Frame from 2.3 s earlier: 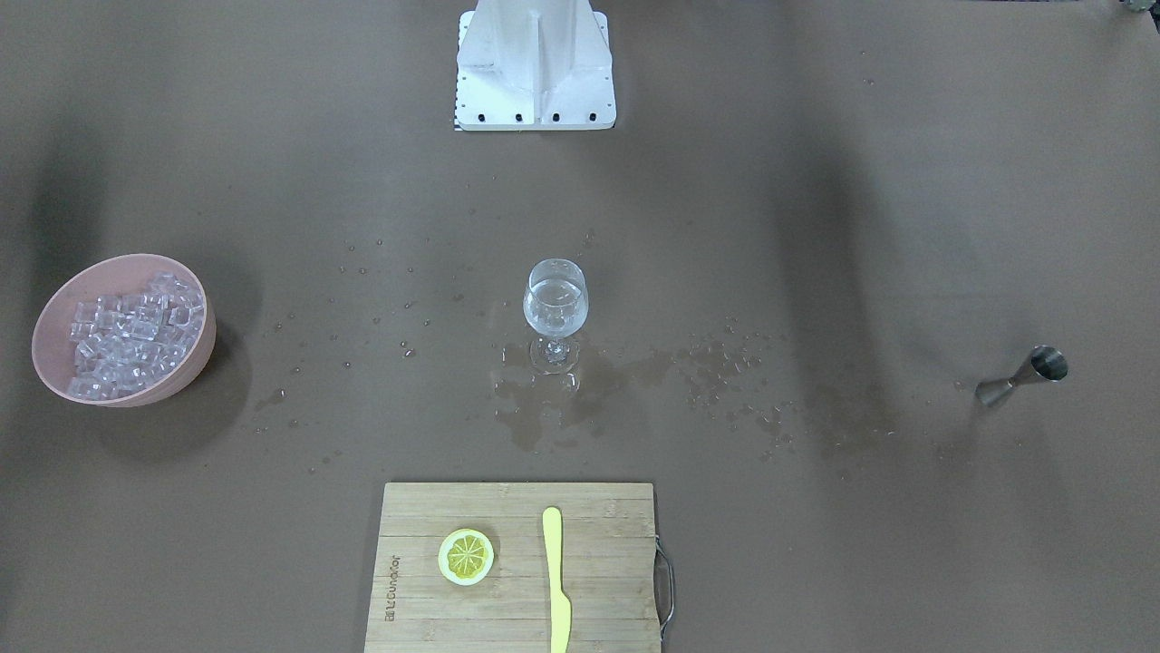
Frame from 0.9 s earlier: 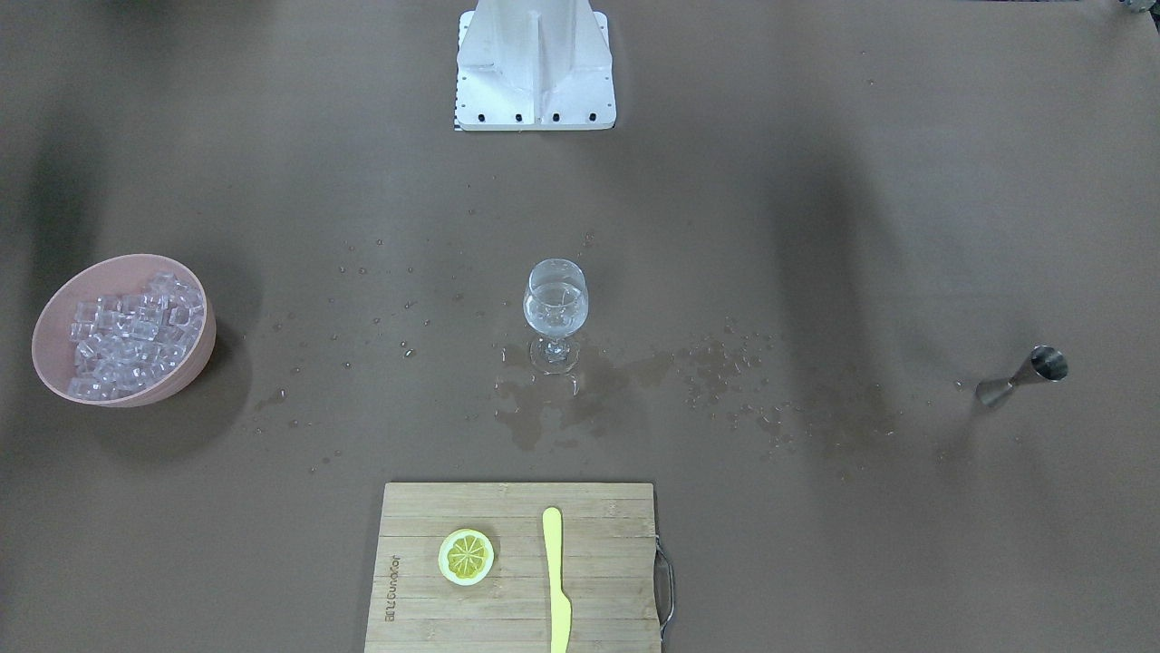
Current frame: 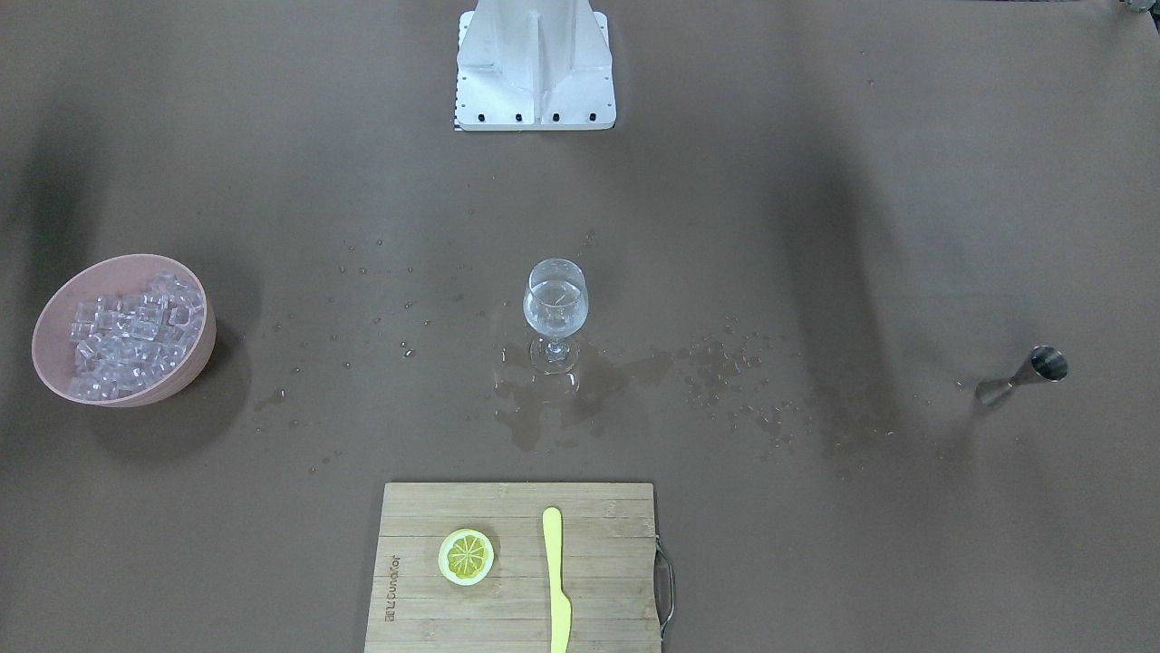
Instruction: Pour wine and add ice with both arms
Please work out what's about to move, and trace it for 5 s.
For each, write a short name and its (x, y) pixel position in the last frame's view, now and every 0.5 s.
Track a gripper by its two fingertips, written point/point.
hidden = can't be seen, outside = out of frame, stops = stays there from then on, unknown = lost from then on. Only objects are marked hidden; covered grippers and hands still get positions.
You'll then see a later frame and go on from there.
robot's left gripper: outside outside/(1158, 266) outside/(1114, 269) outside/(1121, 285) outside/(1098, 304) (1157, 327)/(1093, 303) (1129, 347)/(1063, 320) (1128, 344)/(1064, 317) (1114, 349)/(1046, 323) (1088, 359)/(1019, 340) (1067, 373)/(997, 357)

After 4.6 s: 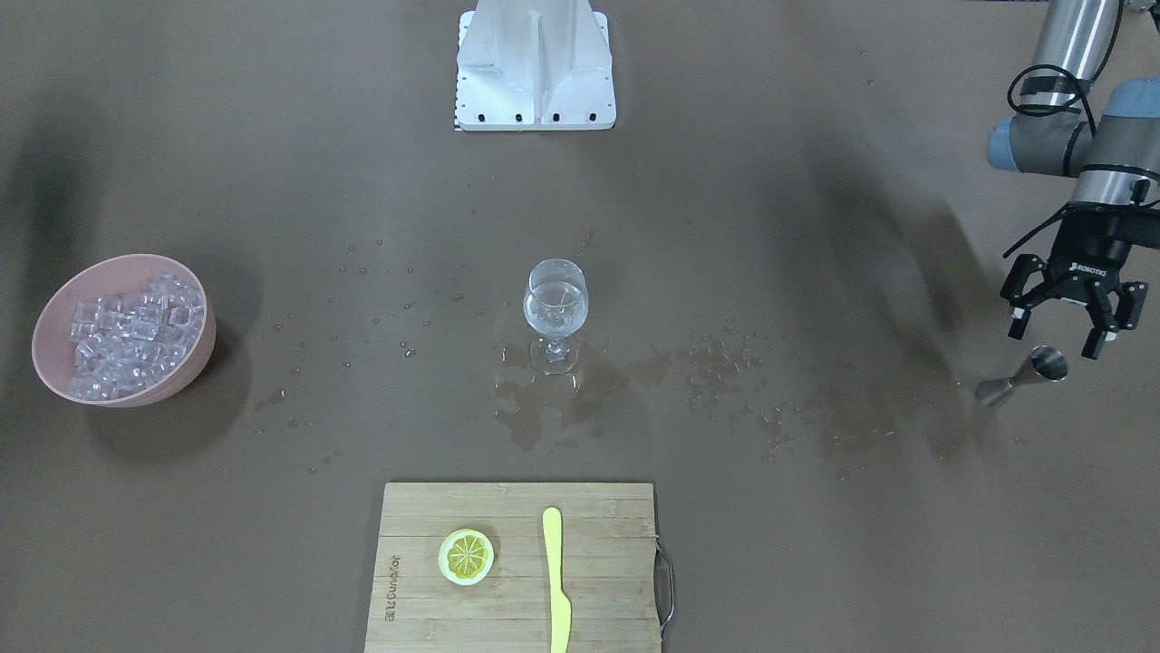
steel jigger: (1022, 375) (1022, 375) (1022, 375) (1022, 375) (1022, 375) (1022, 375) (994, 366) (962, 354) (912, 322) (851, 275) (754, 266)
robot's left gripper: (1086, 359)/(1016, 341) (1065, 377)/(995, 360) (1064, 394)/(994, 380) (1064, 397)/(995, 384) (1055, 398)/(986, 386) (1039, 403)/(988, 394) (1019, 400)/(1001, 397) (973, 389)/(956, 383) (903, 359)/(884, 352) (843, 310)/(823, 303) (742, 306)/(721, 300)

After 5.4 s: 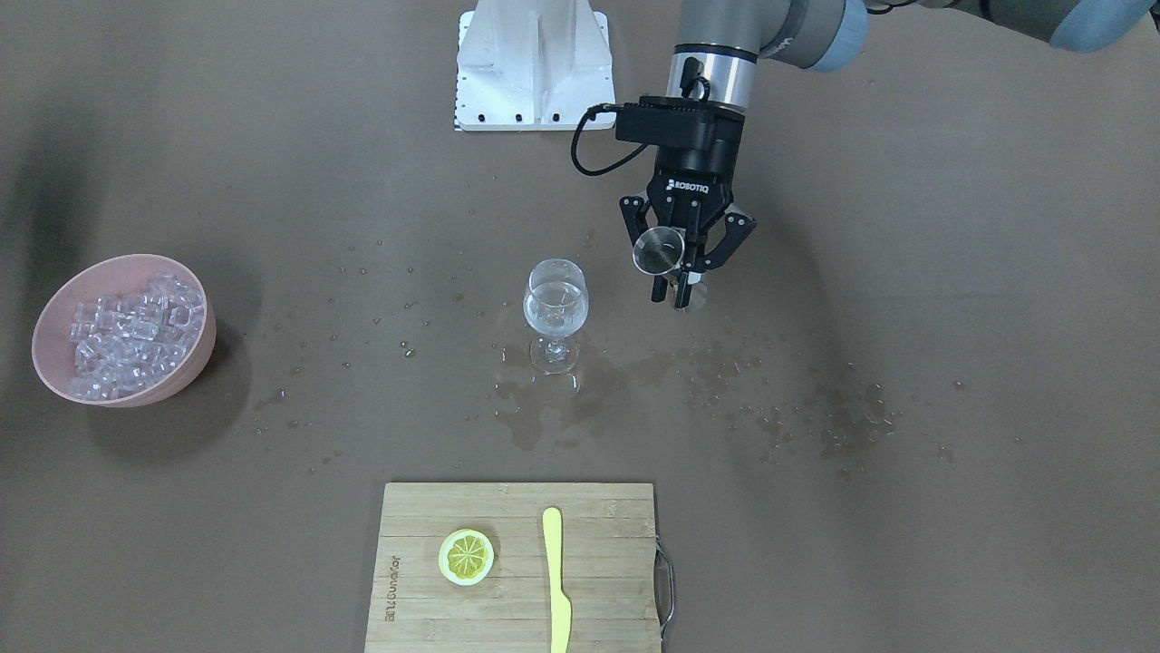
steel jigger: (672, 261) (646, 259) (625, 258) (620, 261) (614, 264) (614, 268) (617, 271) (620, 275) (659, 280) (765, 330) (898, 372)
robot's left gripper: (680, 307)/(660, 302) (647, 294)/(632, 291) (638, 291)/(627, 288) (635, 290)/(627, 287) (627, 294)/(622, 290) (621, 295)/(618, 292) (626, 305)/(627, 301) (629, 307)/(631, 303) (665, 309)/(655, 307) (770, 362)/(751, 360) (911, 436)/(891, 432)

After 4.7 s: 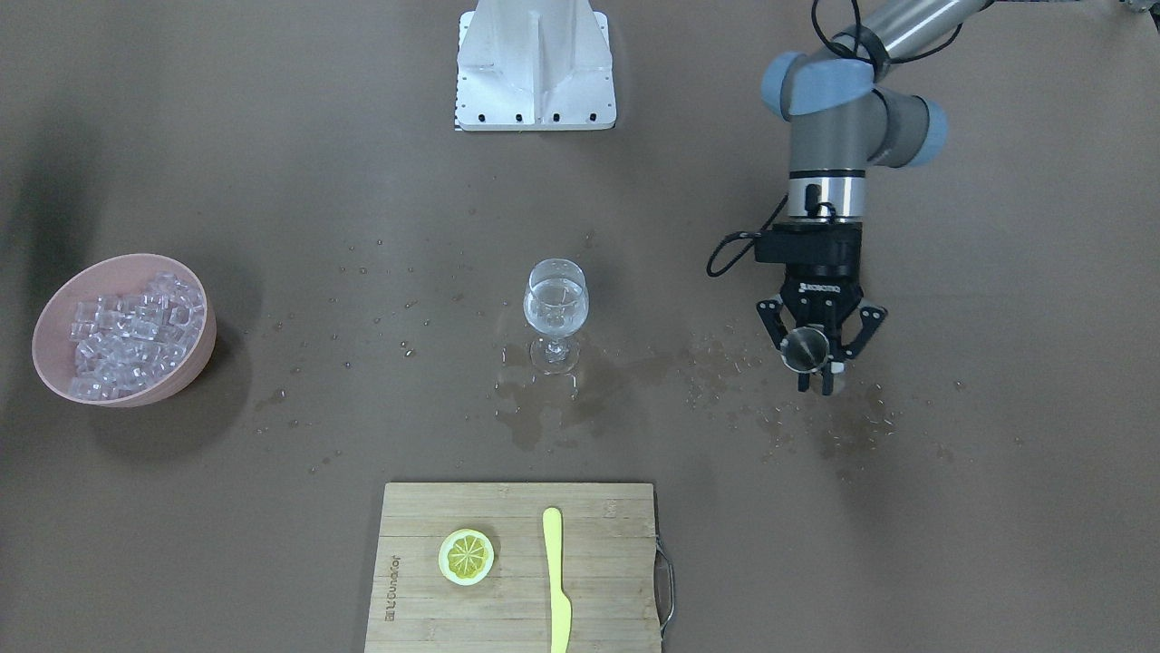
steel jigger: (814, 355) (951, 383) (990, 360) (1013, 330) (1015, 321) (1003, 326) stops
robot's left gripper: (823, 393)/(803, 390) (951, 429)/(932, 423) (1008, 379)/(990, 374) (1012, 354)/(995, 348) (1009, 344)/(993, 338) (1014, 344)/(982, 333) (1037, 338)/(973, 315) (1058, 308)/(995, 284) (1071, 268)/(1011, 242) (1146, 301)/(1085, 278) outside

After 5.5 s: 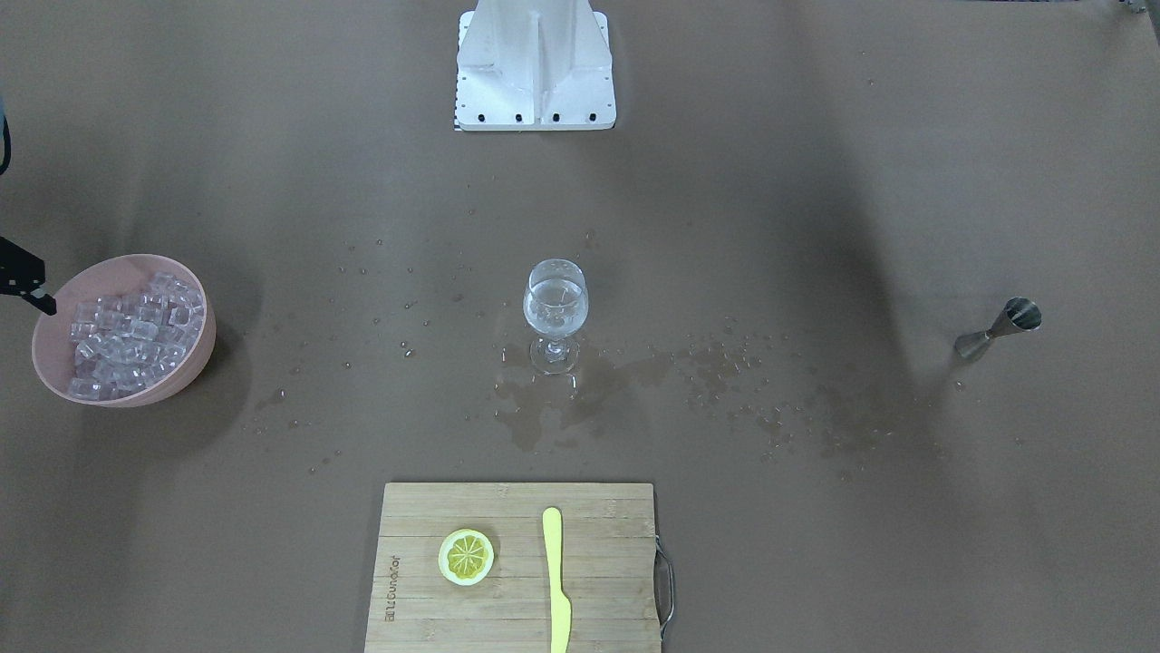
clear ice cube: (143, 328) (143, 328) (143, 328) (143, 328) (143, 328) (143, 328) (144, 329) (165, 326) (282, 304) (378, 288) (450, 278)
robot's right gripper: (51, 312)/outside (133, 298)/(59, 324) (159, 302)/(90, 324) (169, 311)/(111, 329) (172, 322)/(123, 338) (170, 326)/(128, 339) (163, 330)/(137, 338) (167, 331)/(142, 339) (261, 315)/(235, 320) (440, 284)/(415, 287) (546, 272)/(520, 274)

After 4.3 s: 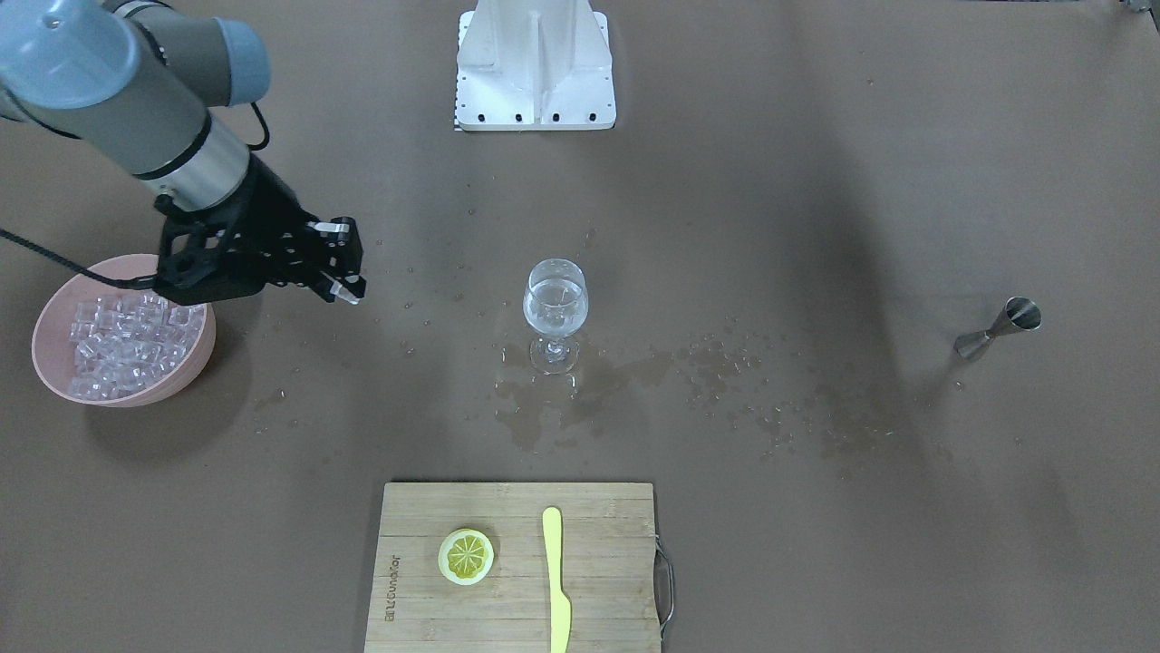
clear ice cube: (344, 292) (416, 282) (488, 273) (550, 267) (552, 280) (554, 292) (556, 305) stops
robot's right gripper: (358, 298)/(332, 302) (507, 274)/(482, 277) (561, 271)/(535, 273) (570, 274)/(544, 276) (592, 275)/(526, 280) (489, 271)/(417, 278) (269, 287)/(196, 300) (20, 317)/outside outside outside outside

